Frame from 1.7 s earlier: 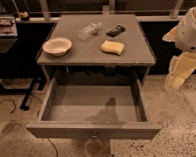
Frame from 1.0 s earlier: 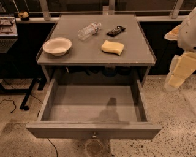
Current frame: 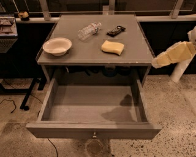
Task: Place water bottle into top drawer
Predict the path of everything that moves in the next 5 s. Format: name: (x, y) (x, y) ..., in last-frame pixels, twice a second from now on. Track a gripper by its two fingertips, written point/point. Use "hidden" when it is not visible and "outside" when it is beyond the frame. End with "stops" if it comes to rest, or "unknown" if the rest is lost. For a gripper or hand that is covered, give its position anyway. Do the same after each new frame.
robot gripper with yellow fingers: (153, 64)/(188, 34) (151, 54)/(190, 33) (149, 45)/(189, 34) (147, 37)/(186, 34) (143, 25)/(184, 33) (139, 14)/(181, 31) (135, 10)/(177, 29) (125, 8)/(167, 25) (116, 5)/(157, 21) (109, 4)/(151, 19) (108, 2)/(148, 19)

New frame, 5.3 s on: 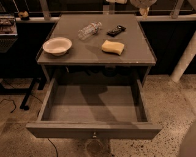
clear plastic water bottle: (89, 31) (89, 31) (89, 31) (89, 31) (89, 31) (89, 31) (89, 31) (89, 31) (89, 32) (89, 35) (89, 39)
yellow sponge: (113, 48) (113, 48) (113, 48) (113, 48) (113, 48) (113, 48) (113, 48) (113, 48) (113, 49) (114, 53) (115, 59)
robot gripper with yellow fingers: (107, 0)/(145, 19) (107, 0)/(141, 20) (106, 0)/(140, 21) (102, 0)/(136, 21) (94, 0)/(125, 19) (86, 0)/(118, 19) (85, 0)/(118, 19) (86, 1)/(120, 21) (87, 5)/(120, 25) (86, 9)/(119, 27) (86, 9)/(119, 27)

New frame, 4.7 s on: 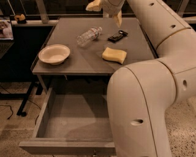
clear plastic water bottle: (89, 36) (89, 40) stops
yellow sponge: (115, 55) (115, 60) stops
robot gripper with yellow fingers: (86, 9)/(119, 27) (86, 9)/(119, 27) (83, 12)/(116, 30) (80, 16)/(113, 33) (77, 19)/(110, 35) (75, 22)/(107, 37) (73, 24)/(105, 39) (74, 27)/(106, 41) (77, 30)/(107, 42) (78, 32)/(109, 43) (80, 34)/(108, 43)

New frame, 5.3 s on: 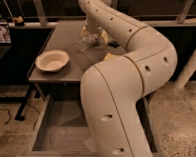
clear plastic water bottle: (89, 41) (91, 41) (91, 41) (93, 39) (97, 39) (101, 40) (105, 43) (107, 44) (106, 41) (107, 40) (111, 44)
robot gripper with yellow fingers: (81, 35)/(107, 44) (88, 37)/(101, 43) (89, 37)/(100, 42) (89, 35)/(100, 39) (90, 35)/(103, 37) (92, 37)/(106, 38) (96, 39)/(109, 40) (98, 41)/(110, 41) (96, 38)/(109, 37) (97, 36)/(110, 36) (101, 40)/(115, 40)

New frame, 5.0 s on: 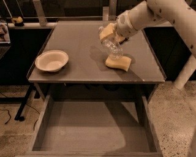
clear plastic water bottle: (111, 44) (110, 55) (109, 59) (109, 65) (108, 77) (105, 92) (99, 105) (104, 108) (109, 111) (110, 108) (111, 106)
robot gripper with yellow fingers: (101, 40)/(115, 40) (100, 49)/(113, 50) (99, 52)/(113, 52) (98, 58)/(112, 58) (97, 69)/(110, 65) (95, 83)/(106, 82) (90, 96)/(99, 95) (96, 99)/(104, 98) (103, 102)/(110, 101) (104, 99)/(110, 101) (106, 97)/(111, 100)

